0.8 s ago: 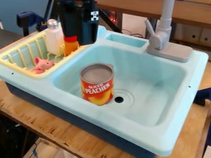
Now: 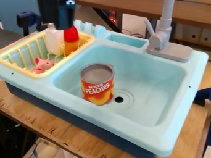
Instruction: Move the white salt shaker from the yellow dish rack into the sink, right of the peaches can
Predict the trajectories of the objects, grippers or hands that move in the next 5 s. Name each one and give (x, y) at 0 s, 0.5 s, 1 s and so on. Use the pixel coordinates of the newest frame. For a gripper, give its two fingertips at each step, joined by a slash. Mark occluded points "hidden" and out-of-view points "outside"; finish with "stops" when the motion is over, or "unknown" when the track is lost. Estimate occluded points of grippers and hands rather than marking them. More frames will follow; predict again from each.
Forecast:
white salt shaker: (55, 39) (55, 39) (55, 39) (55, 39) (55, 39) (55, 39) (55, 39) (55, 39) (52, 36) (44, 30) (37, 24)
black robot gripper: (65, 29)/(48, 22) (55, 21)/(38, 15) (40, 18)/(26, 13) (27, 12)/(15, 7) (25, 12)/(13, 8) (36, 19)/(23, 14) (47, 21)/(33, 17) (56, 23)/(42, 20) (52, 22)/(43, 20) (43, 16)/(34, 14) (34, 11)/(25, 9)

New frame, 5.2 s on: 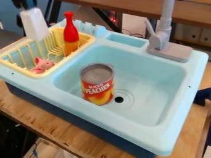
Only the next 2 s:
white salt shaker: (34, 21) (79, 16) (135, 57) (145, 70) (143, 76)
black robot gripper: (30, 9)/(22, 7) (75, 1)/(65, 1) (129, 45)/(117, 42) (141, 62)/(129, 59) (144, 67)/(131, 62)

